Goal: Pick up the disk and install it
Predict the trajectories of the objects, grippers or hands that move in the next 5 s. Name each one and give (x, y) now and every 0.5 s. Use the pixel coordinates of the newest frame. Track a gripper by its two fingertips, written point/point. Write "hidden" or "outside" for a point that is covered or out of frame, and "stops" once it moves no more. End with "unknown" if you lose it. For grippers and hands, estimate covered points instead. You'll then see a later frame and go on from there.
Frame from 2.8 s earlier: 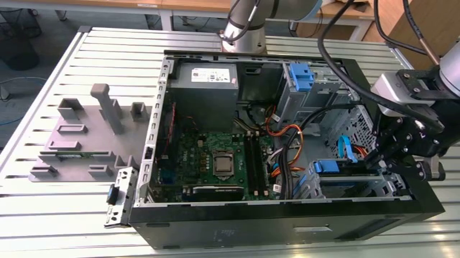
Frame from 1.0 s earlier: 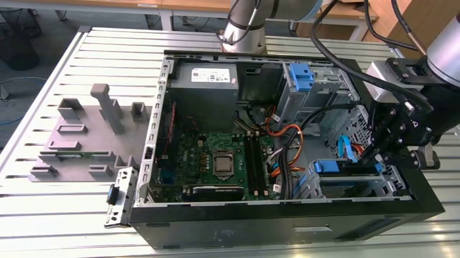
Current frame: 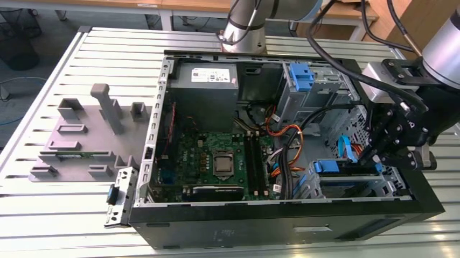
black robot gripper: (358, 158)/(362, 166) (358, 158)/(362, 166) (357, 158)/(361, 166) (357, 159)/(361, 166) (357, 159)/(361, 167) (357, 158)/(361, 168) (357, 157)/(362, 170) (358, 155)/(364, 168) (361, 149)/(367, 163) (363, 145)/(369, 158) (363, 142)/(369, 155)

